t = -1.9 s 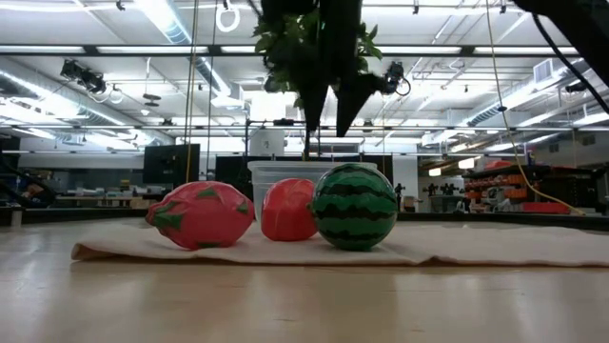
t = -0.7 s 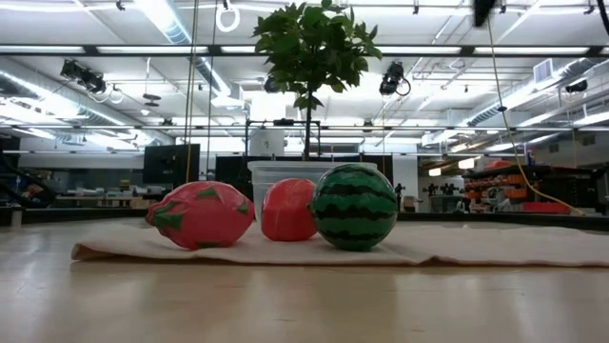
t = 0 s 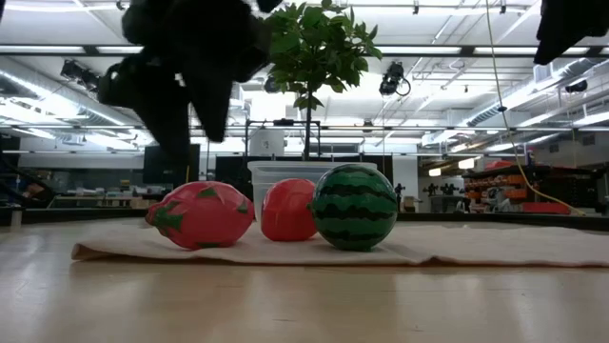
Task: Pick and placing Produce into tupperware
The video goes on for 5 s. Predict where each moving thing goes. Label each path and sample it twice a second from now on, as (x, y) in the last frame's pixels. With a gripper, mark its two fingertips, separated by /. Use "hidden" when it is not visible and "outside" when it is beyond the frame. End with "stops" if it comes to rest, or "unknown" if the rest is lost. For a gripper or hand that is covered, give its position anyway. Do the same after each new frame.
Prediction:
pink toy dragon fruit: (201, 215) (201, 215) (201, 215) (201, 215) (201, 215) (201, 215) (201, 215) (201, 215) (200, 215) (198, 213) (209, 189)
robot's left gripper: (184, 165)/(217, 143) (196, 173)/(239, 143) (196, 177)/(234, 153) (203, 175)/(243, 149) (203, 180)/(243, 146) (177, 186)/(219, 160) (176, 210)/(230, 188) (173, 240)/(230, 230) (180, 239)/(227, 230) (183, 238)/(222, 231) (189, 220)/(226, 207)
robot's right gripper: (543, 42)/(541, 64) (541, 39)/(538, 66) (541, 40)/(538, 66) (541, 40)/(539, 66) (541, 40)/(539, 66) (541, 40)/(539, 66) (540, 39)/(538, 66) (538, 35)/(537, 64) (535, 36)/(534, 64) stops

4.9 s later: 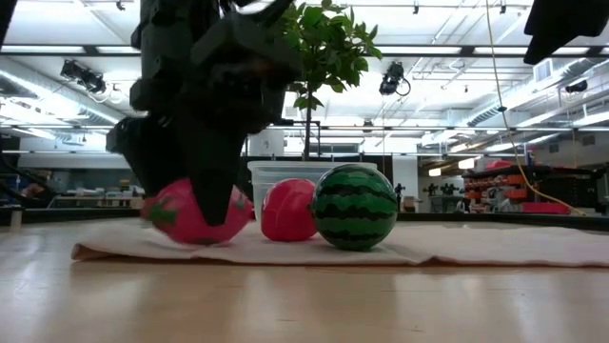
pink toy dragon fruit: (197, 212) (260, 98) (297, 59) (294, 88) (282, 128) (289, 138) (293, 139) (292, 139) (291, 140) (290, 141) hidden
robot's left gripper: (181, 233)/(216, 224) (245, 131)/(282, 96) (293, 75)/(321, 41) (295, 102)/(316, 82) (281, 139)/(287, 134) (283, 152)/(285, 154) (294, 147)/(297, 149) (293, 147)/(295, 150) (290, 147)/(292, 151) stops

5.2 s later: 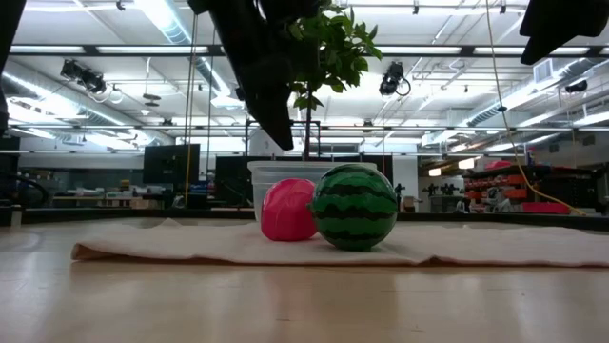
green striped toy watermelon: (354, 207) (354, 207) (354, 207) (354, 207) (354, 207) (354, 207) (354, 207) (354, 207) (348, 207) (348, 207) (330, 165)
robot's left gripper: (288, 147)/(291, 149) (305, 103)/(306, 97) (293, 81)/(288, 66) (253, 84)/(248, 65) (175, 91)/(148, 83) (153, 78)/(126, 81) (157, 76)/(134, 81) stops
robot's right gripper: (526, 37)/(528, 64) (527, 37)/(528, 64) outside/(550, 38) outside/(557, 28) outside/(439, 17) (392, 89)/(373, 124) (377, 124)/(360, 152) (380, 158)/(355, 181) (367, 198)/(347, 206) (357, 194)/(340, 203) (354, 193)/(341, 201)

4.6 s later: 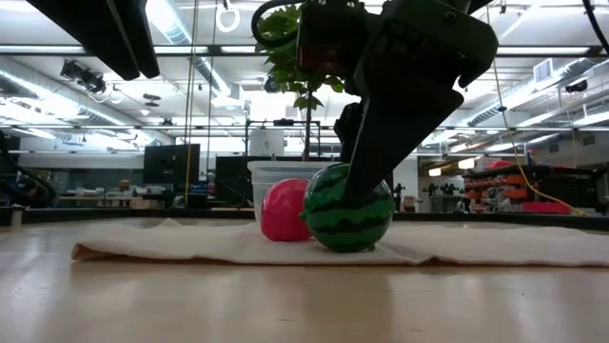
green striped toy watermelon: (348, 207) (328, 159) (307, 111) (286, 63) (302, 97) (325, 124) (330, 141) (331, 147) (322, 174) (317, 192) (317, 192)
robot's right gripper: (357, 194)/(341, 203) (354, 193)/(341, 201) (348, 164)/(336, 175) (291, 49)/(287, 69) (294, 94)/(306, 96) (311, 120)/(338, 120) (324, 146)/(358, 147) (313, 142)/(348, 146) (307, 141)/(346, 146) (304, 141)/(344, 147) (320, 121)/(351, 130)

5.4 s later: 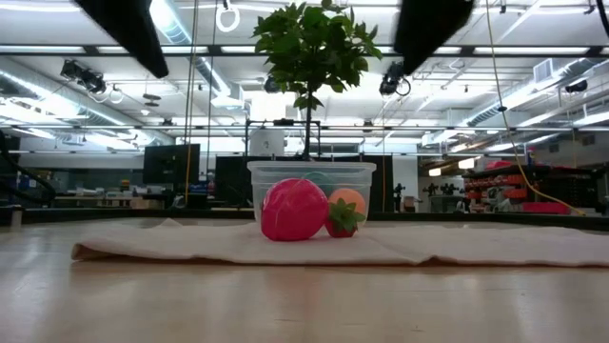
robot's left gripper: (165, 76)/(157, 71) (250, 69)/(282, 34) (320, 120)/(368, 78) (347, 103)/(388, 60) (266, 147)/(304, 125) (239, 147)/(273, 132) (245, 151)/(288, 136) (265, 148)/(330, 117) (249, 156)/(321, 124) (236, 207)/(313, 190) (273, 200)/(343, 182)
robot's right gripper: (396, 57)/(404, 77) outside outside outside outside outside outside outside outside outside outside

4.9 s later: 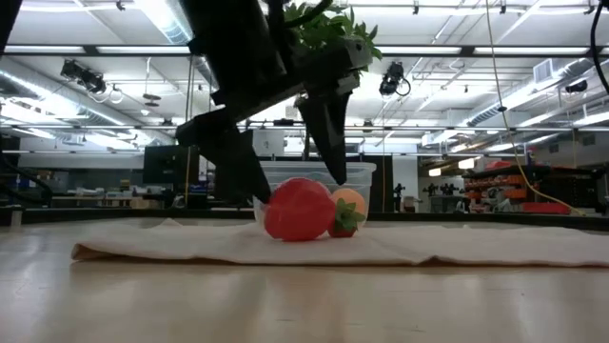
round red toy fruit: (299, 210) (295, 210) (297, 210) (299, 207) (307, 197) (347, 83) (316, 75) (287, 91) (296, 92) (298, 120) (293, 133)
robot's left gripper: (271, 200)/(342, 182) (279, 199)/(348, 182) (272, 226)/(343, 214) (275, 225)/(338, 216) (282, 221)/(332, 212) (334, 99)/(379, 74) (283, 92)/(319, 87) (267, 94)/(306, 92) (280, 101)/(319, 100) (277, 129)/(316, 130) (275, 133)/(311, 135)

